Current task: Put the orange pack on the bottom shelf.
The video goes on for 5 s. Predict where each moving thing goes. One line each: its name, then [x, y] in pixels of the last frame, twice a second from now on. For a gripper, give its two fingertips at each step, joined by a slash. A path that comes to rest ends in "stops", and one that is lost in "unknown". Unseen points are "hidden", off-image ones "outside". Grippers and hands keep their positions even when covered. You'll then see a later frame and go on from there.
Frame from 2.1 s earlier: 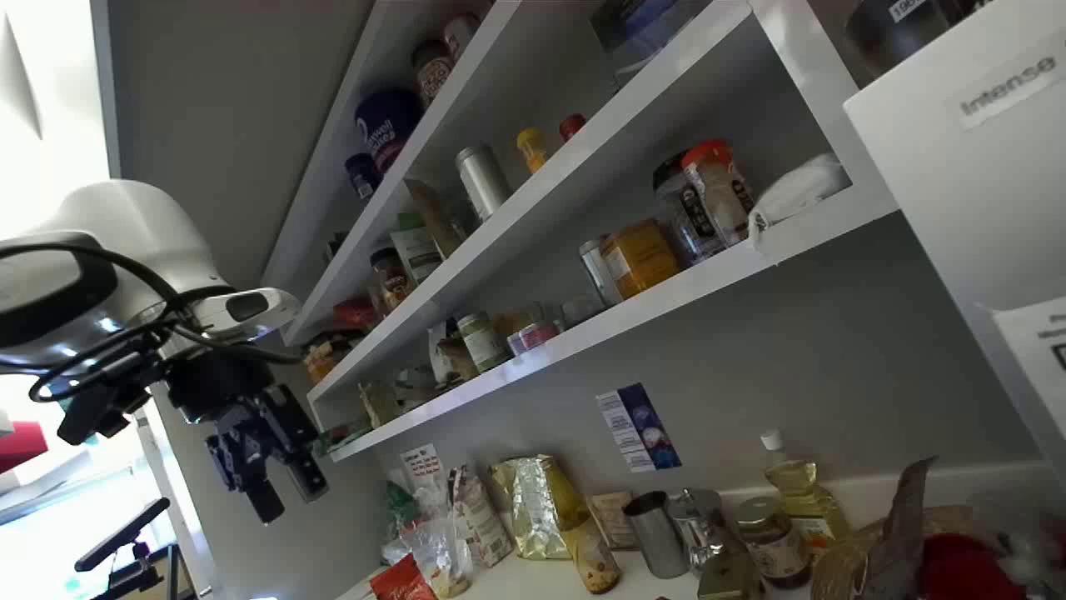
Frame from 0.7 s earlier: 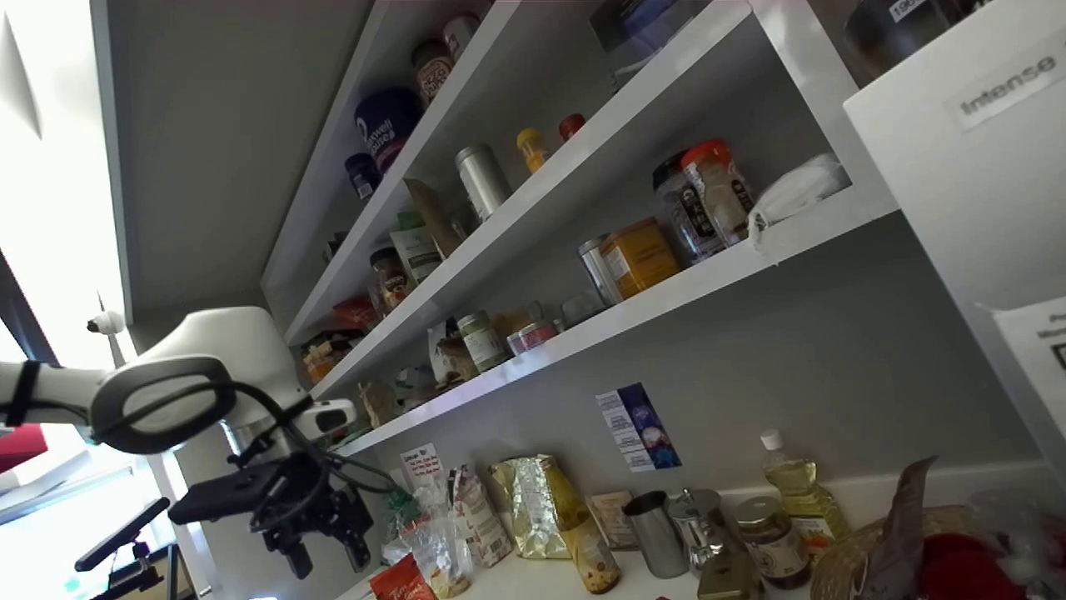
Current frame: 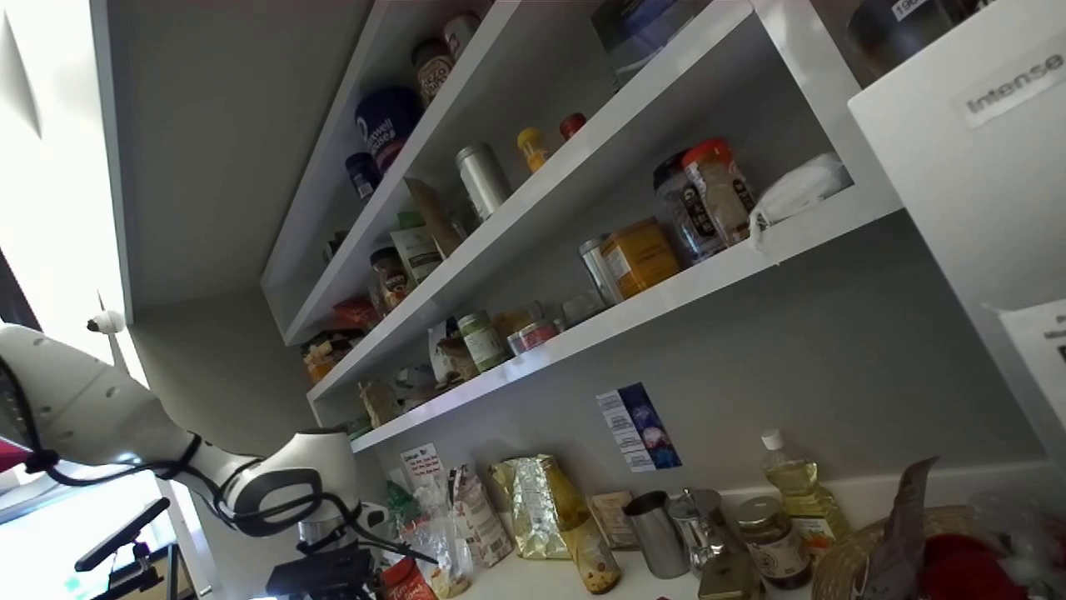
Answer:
gripper: outside outside outside [418, 598]/outside outside outside outside outside outside stops

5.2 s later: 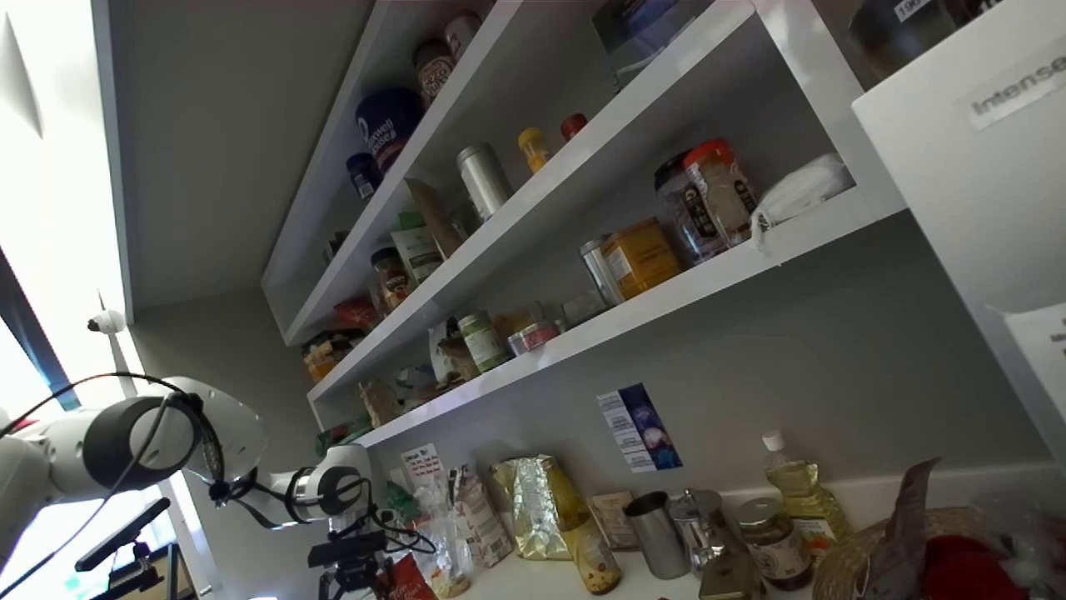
orange coffee pack: [408, 597] [408, 597] [408, 597] [408, 597] [408, 597] [408, 597] [408, 597] [408, 597] [403, 583] [398, 569] [394, 549]
gripper: outside outside outside outside outside outside [409, 590]/outside outside outside [395, 571]/[395, 571] [383, 549]/[382, 549]

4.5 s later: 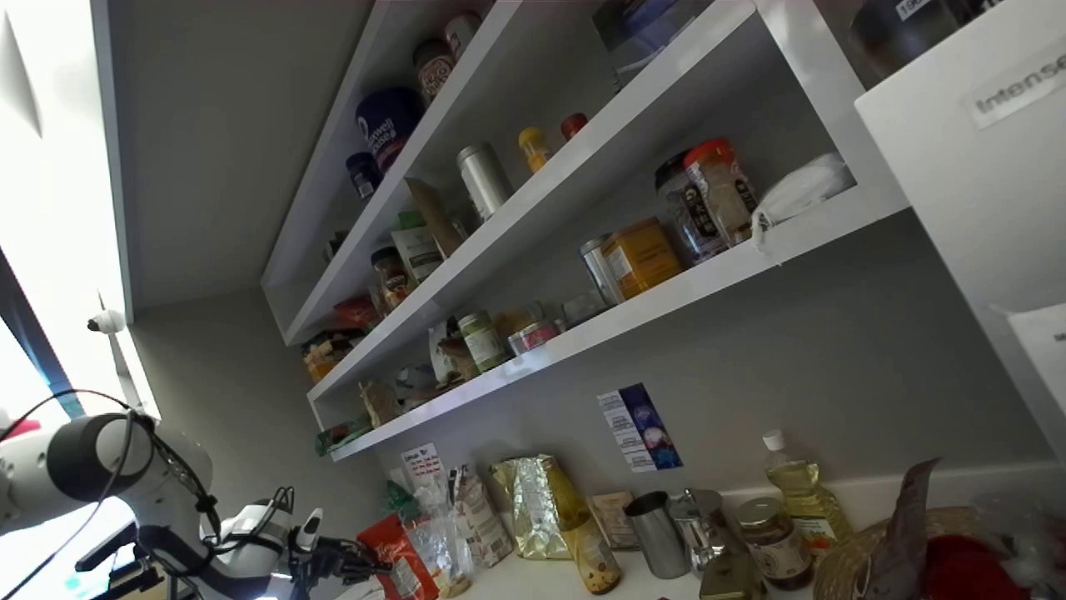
orange coffee pack: [398, 568] [393, 548] [393, 524] [405, 491] [422, 485] [441, 467] [450, 424] [459, 375] [529, 331] [565, 276] [590, 258]
gripper: [394, 568]/[394, 569] [383, 548]/[383, 548] [388, 522]/[388, 523] [397, 486]/[397, 487] [416, 479]/[415, 480] [433, 465]/[432, 466] [442, 418]/[442, 419] [447, 370]/[446, 371] [513, 322]/[513, 324] [557, 267]/[556, 268] [565, 231]/[565, 232]

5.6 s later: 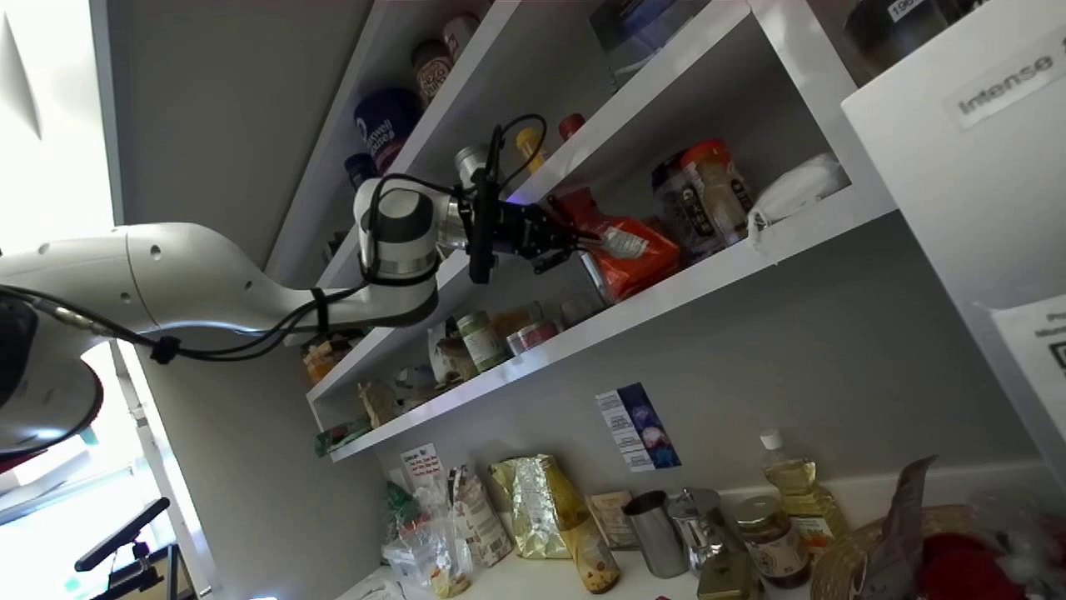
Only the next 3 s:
orange coffee pack: [618, 247] [604, 252] [590, 258] [583, 257] stops
gripper: [604, 243]/[604, 244] [596, 255]/[596, 256] [587, 256]/[583, 269] [582, 246]/[569, 286] [549, 269]/[533, 316] [467, 366]/[442, 406] [380, 435]/[367, 471]

